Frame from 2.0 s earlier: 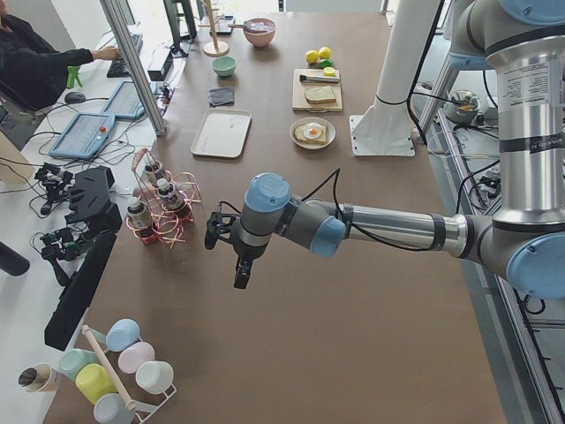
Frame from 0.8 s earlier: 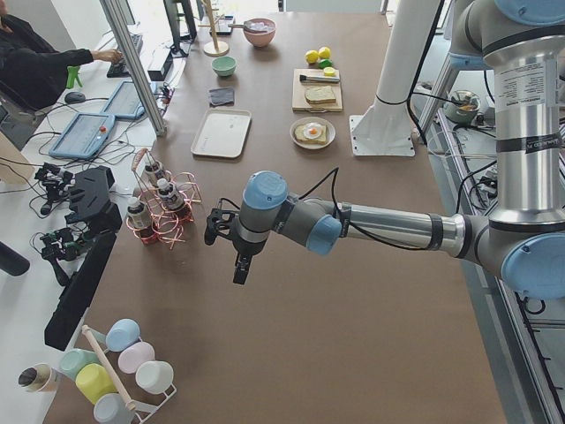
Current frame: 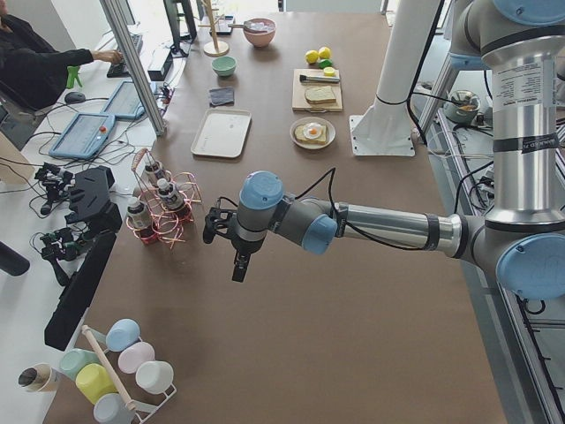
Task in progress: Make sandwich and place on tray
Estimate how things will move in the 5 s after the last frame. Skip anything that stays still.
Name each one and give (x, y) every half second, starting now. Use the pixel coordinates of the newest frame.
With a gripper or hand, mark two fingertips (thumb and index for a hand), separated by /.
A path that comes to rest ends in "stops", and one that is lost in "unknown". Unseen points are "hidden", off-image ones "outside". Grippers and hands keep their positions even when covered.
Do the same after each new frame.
robot's left gripper: (237, 278)/(244, 249) (236, 277)/(242, 248) (236, 278)/(242, 249) (235, 278)/(242, 249) (235, 277)/(242, 249) (234, 276)/(241, 248) (234, 276)/(241, 248) (235, 276)/(242, 248) (232, 266)/(240, 238) (233, 228)/(238, 202) (244, 191)/(248, 167)
robot's right gripper: (280, 7)/(280, 0) (280, 7)/(280, 0) (280, 7)/(280, 0) (279, 7)/(279, 0) (279, 7)/outside (279, 7)/outside (279, 7)/outside (278, 6)/outside (275, 4)/outside (273, 6)/(271, 0) (269, 12)/(267, 7)

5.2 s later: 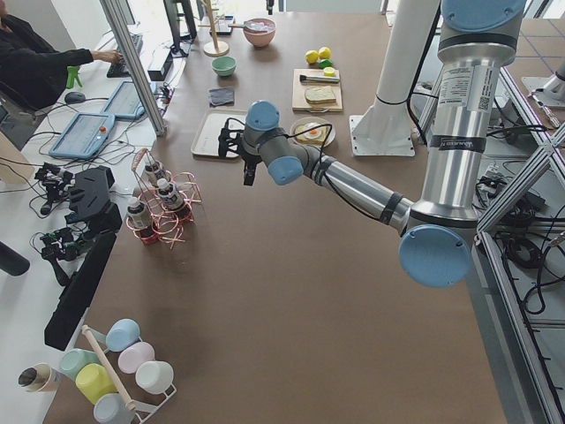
plain bread slice: (320, 95) (320, 95) (320, 95) (320, 95) (320, 95) (320, 95) (319, 94) (319, 93) (315, 89) (308, 89) (304, 96)
robot's left gripper: (247, 182)/(249, 159) (251, 172)/(252, 150) (251, 170)/(252, 148) (250, 170)/(251, 149) stops
robot's right gripper: (270, 16)/(268, 11) (274, 35)/(273, 31) (286, 57)/(285, 53) (303, 75)/(301, 69) (312, 88)/(309, 81) (312, 92)/(310, 85) (313, 94)/(311, 89) (311, 92)/(311, 91) (309, 87)/(309, 86) (303, 77)/(303, 77) (296, 89)/(296, 89)

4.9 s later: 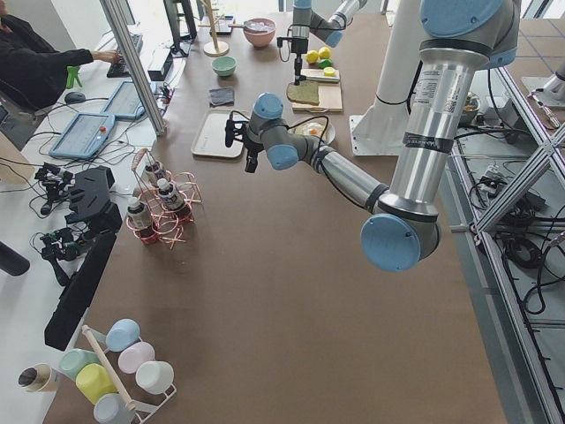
plain bread slice: (303, 93) (307, 105) (311, 117) (314, 127) stops
robot's left gripper: (247, 171)/(248, 150) (246, 174)/(246, 153) (246, 176)/(246, 155) (245, 177)/(246, 156) (245, 177)/(246, 157) (245, 177)/(245, 156) (245, 174)/(246, 154) (257, 161)/(257, 140) (285, 149)/(283, 129) (311, 151)/(309, 134) (316, 153)/(315, 143)
robot's right gripper: (296, 86)/(296, 85) (302, 100)/(302, 99) (308, 111)/(308, 111) (309, 120)/(308, 119) (308, 121)/(308, 121) (308, 120)/(307, 118) (300, 110)/(300, 108) (288, 90)/(290, 89) (278, 69)/(282, 68) (278, 62)/(282, 61) (278, 62)/(282, 61)

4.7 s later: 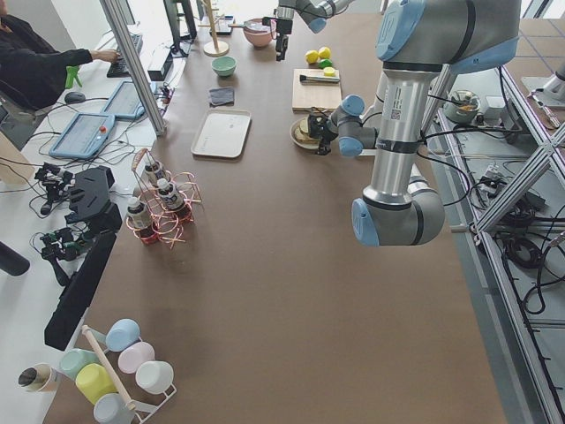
plain bread slice: (314, 128) (313, 125) (311, 122) (309, 120) (283, 105) (246, 106) (228, 115) (218, 121) stops
round white plate: (313, 132) (311, 130) (309, 128) (307, 126) (281, 112) (245, 113) (227, 122) (217, 128) stops
bread slice with fried egg: (312, 132) (310, 130) (308, 128) (307, 126) (280, 112) (244, 113) (227, 122) (216, 128) stops
robot's left gripper: (315, 153)/(314, 139) (316, 153)/(315, 145) (315, 149)/(315, 148) (311, 142)/(311, 142) (291, 129)/(291, 129) (258, 128)/(258, 127) (233, 138)/(232, 137) (228, 141)/(228, 141) (229, 144)/(228, 143) (229, 145)/(228, 144) (232, 149)/(225, 136)

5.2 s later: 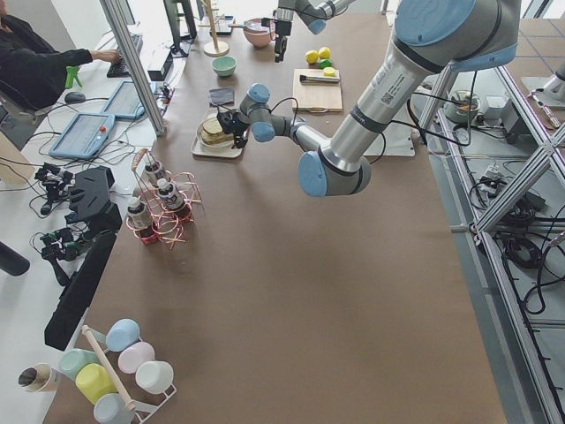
person's hand: (116, 53)/(123, 57) (115, 53)/(122, 57) (115, 53)/(122, 57) (115, 53)/(122, 57) (115, 53)/(122, 57) (114, 52)/(121, 55) (114, 49)/(121, 53) (113, 46)/(120, 50) (112, 43)/(119, 47) stops
robot's left gripper: (232, 149)/(224, 133) (242, 150)/(234, 132) (255, 153)/(250, 133) (247, 179)/(247, 159) (232, 229)/(239, 204) (243, 274)/(249, 243) (254, 289)/(257, 257) stops
robot's right gripper: (277, 63)/(280, 62) (275, 61)/(279, 59) (270, 53)/(274, 50) (271, 38)/(272, 31) (277, 13)/(275, 3) (283, 8)/(282, 2) (279, 6)/outside (276, 5)/outside stops

